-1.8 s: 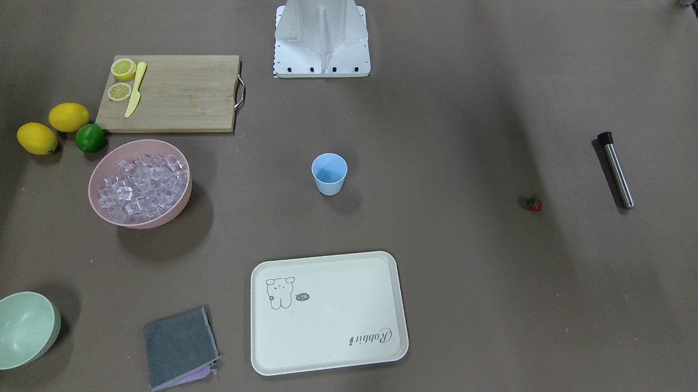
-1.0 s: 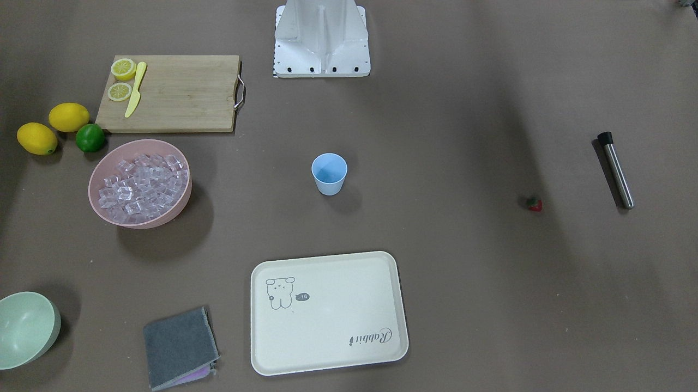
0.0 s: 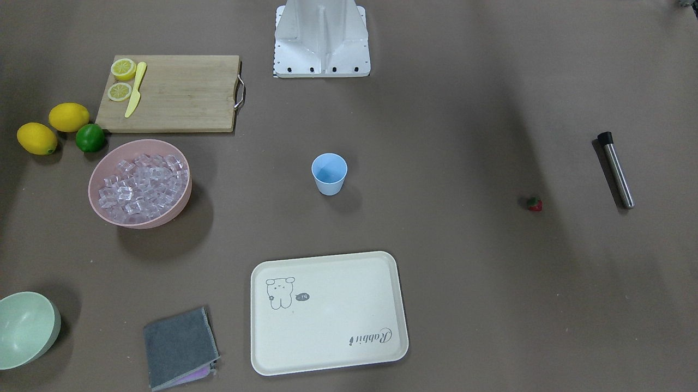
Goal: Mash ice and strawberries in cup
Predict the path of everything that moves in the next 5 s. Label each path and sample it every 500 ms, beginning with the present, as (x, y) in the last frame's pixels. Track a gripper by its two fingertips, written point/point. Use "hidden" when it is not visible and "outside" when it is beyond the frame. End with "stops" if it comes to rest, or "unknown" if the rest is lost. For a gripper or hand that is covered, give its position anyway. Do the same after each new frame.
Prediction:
robot's right gripper: outside outside outside outside (41, 174)/outside (111, 185)/(61, 202) (137, 182)/(95, 198) (136, 187)/(99, 201) (142, 186)/(111, 199) (142, 187)/(115, 198) (134, 192)/(114, 200)

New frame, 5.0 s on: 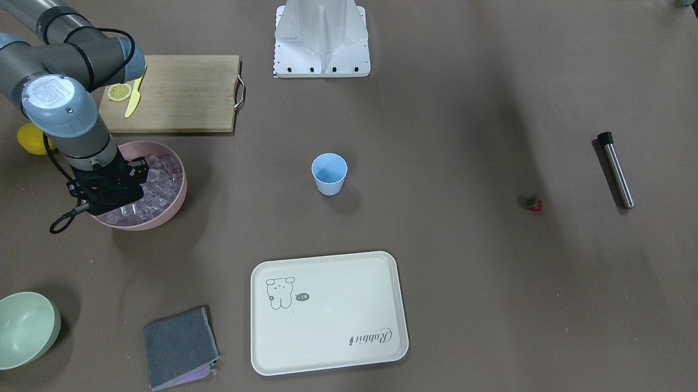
clear ice cube: hidden hidden (139, 195) (192, 180) (250, 164) (307, 148) (316, 154) (324, 160) (329, 167) (331, 175) (332, 177)
robot's right gripper: (134, 192)/(113, 200) (136, 193)/(119, 200) (149, 190)/(131, 197) (208, 175)/(191, 180) (272, 161)/(255, 165) (317, 153)/(301, 156) (339, 156)/(323, 159) (338, 164)/(323, 168) (345, 165)/(319, 170) (319, 169)/(288, 176) (249, 181)/(215, 187)

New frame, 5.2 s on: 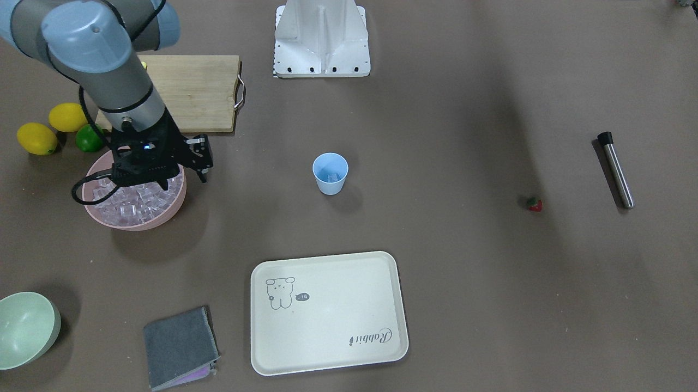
clear ice cube: hidden hidden (141, 176) (141, 176) (141, 176) (141, 176) (144, 174) (150, 171) (174, 166) (242, 162) (311, 158)
robot's right gripper: (207, 180)/(171, 187) (155, 180)/(122, 186) (136, 179)/(107, 184) (148, 175)/(120, 180) (150, 173)/(128, 177) (145, 173)/(127, 176) (146, 173)/(135, 175) (147, 173)/(136, 175) (184, 164)/(173, 167) (265, 152)/(255, 154) (320, 154)/(310, 155)

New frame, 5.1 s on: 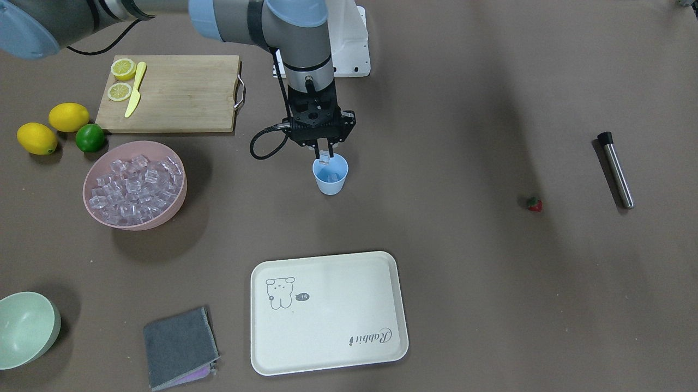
clear ice cube: (324, 157) (326, 163) (329, 169) (331, 175) stops
robot's right gripper: (328, 155)/(318, 156) (339, 161)/(329, 162) (341, 163)/(329, 165) (334, 163)/(305, 167) (273, 167)/(240, 173) (204, 165)/(170, 173) (158, 166)/(124, 171) (117, 175)/(80, 174) (125, 179)/(86, 163) (135, 186)/(103, 161) (117, 197)/(91, 169)

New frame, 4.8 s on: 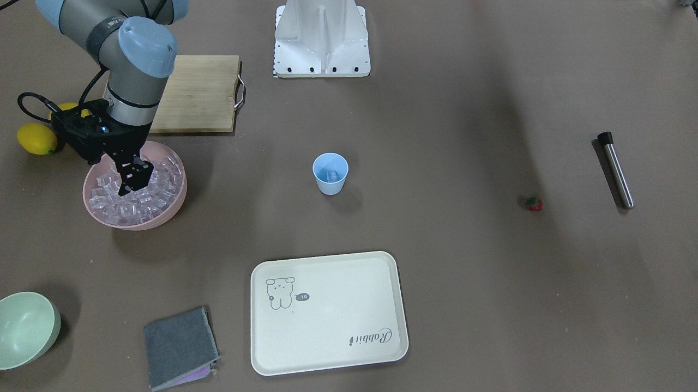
clear ice cube: (112, 207) (112, 207) (112, 207) (112, 207) (110, 207) (106, 207) (114, 203) (168, 186) (221, 169) (263, 159) (290, 156)
robot's right gripper: (123, 193)/(94, 165) (111, 202)/(89, 176) (112, 206)/(93, 183) (111, 208)/(95, 190) (107, 208)/(94, 193) (97, 208)/(89, 197) (99, 207)/(93, 199) (117, 206)/(110, 198) (196, 183)/(189, 177) (276, 154)/(267, 151) (308, 151)/(298, 150)

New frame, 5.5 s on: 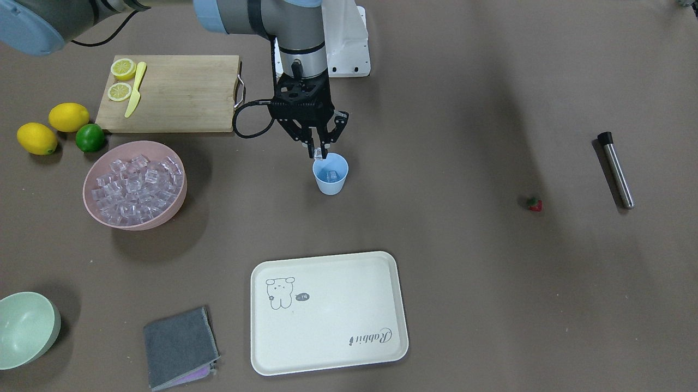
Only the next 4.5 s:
clear ice cube: (318, 154) (322, 161) (326, 169) stops
robot's left gripper: outside outside outside outside outside (696, 163)/(658, 157) (604, 187)/(567, 183) (556, 198)/(519, 195) (554, 206)/(518, 202) (556, 215)/(522, 211)
robot's right gripper: (323, 158)/(313, 157) (331, 163)/(321, 162) (335, 169)/(325, 169) (344, 164)/(315, 165) (318, 148)/(280, 149) (262, 148)/(221, 150) (189, 153)/(145, 158) (93, 157)/(46, 166) outside outside

